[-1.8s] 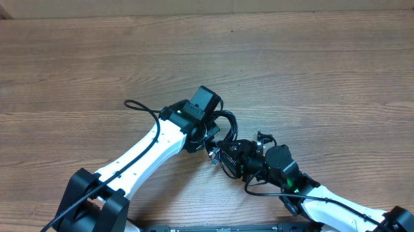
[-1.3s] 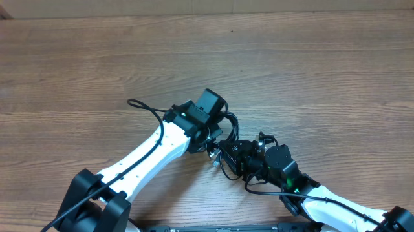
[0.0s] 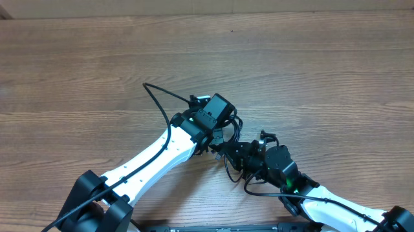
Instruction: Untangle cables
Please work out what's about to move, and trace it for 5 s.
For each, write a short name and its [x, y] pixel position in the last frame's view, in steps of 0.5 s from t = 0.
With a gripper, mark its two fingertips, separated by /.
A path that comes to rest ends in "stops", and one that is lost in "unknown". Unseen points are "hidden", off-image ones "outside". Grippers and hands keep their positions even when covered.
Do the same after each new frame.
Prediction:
black cable bundle: [228, 140] [235, 146] [243, 151] [238, 140] [226, 134] [223, 128] [231, 127] [237, 130] [239, 130] [243, 131] [246, 130]
robot's left gripper: [205, 133]/[205, 133] [220, 141]/[221, 141] [239, 158]/[240, 158] [229, 140]/[229, 140] [217, 131]/[217, 131] [213, 126]/[214, 125] [220, 128]/[220, 127] [227, 130]/[227, 130] [228, 131]/[228, 131] [233, 133]/[233, 133] [235, 135]/[235, 134]
robot's right gripper: [223, 145]/[223, 145] [232, 141]/[232, 141] [243, 141]/[243, 141] [237, 130]/[242, 143] [239, 122]/[246, 134] [232, 144]/[246, 152] [231, 146]/[245, 160] [241, 130]/[251, 142] [247, 127]/[254, 135] [250, 131]/[250, 131] [253, 129]/[255, 131]

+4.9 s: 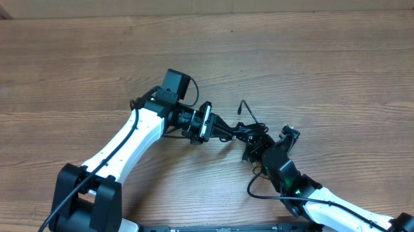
black cable bundle: [246, 131] [248, 128] [234, 123] [220, 117] [209, 114] [205, 119] [205, 120] [205, 120] [206, 120] [211, 122] [215, 117]
robot's left gripper: [235, 135]/[235, 134] [237, 136]/[237, 135] [237, 136]/[237, 135] [208, 112]/[208, 111] [179, 130]/[195, 115] [169, 135]/[186, 120] [195, 153]/[203, 125] [199, 146]/[200, 116] [192, 145]/[193, 121] [198, 143]/[198, 138] [189, 126]/[189, 126]
robot's right gripper: [253, 131]/[254, 132] [256, 122]/[260, 127] [286, 125]/[290, 133] [270, 126]/[277, 139] [249, 121]/[263, 133] [243, 129]/[258, 140] [243, 136]/[259, 148] stops

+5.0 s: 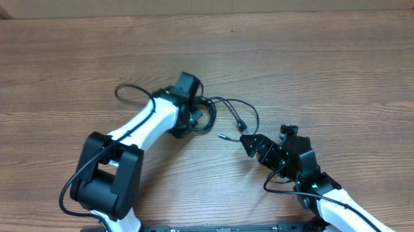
black cable bundle: [215, 117] [215, 139] [223, 147] [227, 146] [231, 146] [233, 145] [233, 145] [232, 146] [236, 142] [237, 132] [231, 130]
robot's left gripper: [189, 126]/[189, 126] [193, 126]/[193, 126] [210, 131]/[210, 131] [215, 130]/[215, 131] [224, 130]/[224, 130] [224, 127]/[224, 127] [216, 123]/[217, 123] [200, 126]/[214, 121] [205, 125]/[220, 118] [210, 129]/[228, 121] [225, 128]/[229, 126]
robot's right gripper: [242, 139]/[259, 149] [248, 137]/[261, 134] [249, 139]/[262, 136] [246, 137]/[254, 137] [234, 141]/[241, 142] [235, 144]/[235, 144] [238, 146]/[238, 146] [238, 142]/[238, 142] [242, 137]/[242, 138] [243, 126]/[243, 126] [242, 127]/[242, 127]

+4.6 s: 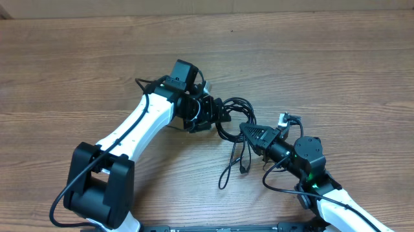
black cable bundle: [237, 130] [230, 130] [222, 131] [217, 132] [220, 136] [225, 138] [226, 138] [226, 133] [227, 125] [228, 120] [228, 118]
robot's left gripper: [212, 127]/[230, 119] [226, 128]/[229, 126] [220, 127]/[221, 127] [199, 117]/[199, 117] [209, 116]/[209, 116] [220, 119]/[220, 119] [219, 119]/[219, 119] [212, 108]/[212, 109] [212, 105]/[213, 105] [213, 103]/[213, 103] [219, 103]/[219, 103]
robot's right gripper: [242, 127]/[242, 127] [242, 126]/[243, 126] [244, 127]/[245, 131] [239, 137]/[245, 139] [236, 127]/[245, 127] [234, 129]/[239, 130] [237, 127]/[243, 130] [235, 134]/[243, 137] [222, 129]/[240, 129] [215, 136]/[231, 134] [218, 140]/[225, 139]

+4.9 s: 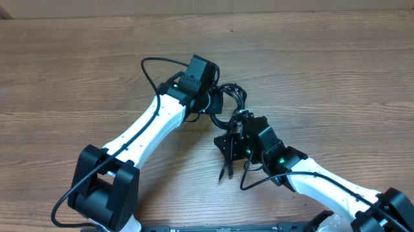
black cable bundle: [229, 119] [224, 114] [222, 111] [222, 113] [219, 111] [231, 119] [235, 118] [236, 111] [237, 104] stops
robot's left gripper: [217, 103]/[217, 103] [212, 98]/[212, 98] [213, 96]/[213, 96] [214, 95]/[215, 95] [210, 94]/[210, 94] [229, 107]/[229, 107] [236, 110]/[236, 110] [238, 101]/[239, 101] [243, 105]/[243, 105] [240, 105]/[240, 105] [230, 98]/[230, 98]
robot's right gripper: [217, 141]/[225, 140] [221, 139]/[224, 138] [219, 135]/[226, 134] [225, 134]/[225, 134] [229, 142]/[229, 142] [230, 130]/[230, 130] [237, 122]/[237, 122] [237, 116]/[237, 116] [236, 104]/[238, 104] [248, 98]/[259, 103] [276, 96]/[301, 112]

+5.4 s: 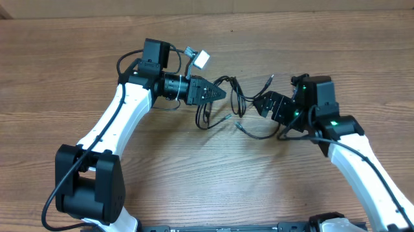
black cable bundle: [232, 105] [227, 107] [224, 109] [216, 111] [210, 115] [206, 118] [204, 120] [204, 120] [204, 120] [203, 119] [206, 112]
robot's left gripper: [225, 94]/[225, 94] [223, 92]/[223, 92] [221, 92]/[221, 92] [189, 110]/[189, 110] [177, 118]/[177, 118] [171, 119]/[181, 118] [161, 93]/[190, 84] [193, 105]/[217, 82] [192, 123]/[213, 100] [195, 126]/[204, 117] [198, 106]/[198, 106]
robot's right gripper: [255, 102]/[279, 111] [230, 108]/[260, 105] [236, 107]/[268, 106] [239, 107]/[270, 111] [240, 104]/[270, 113] [239, 105]/[269, 113] [240, 105]/[269, 115] [260, 102]/[287, 118] [267, 107]/[294, 124] stops

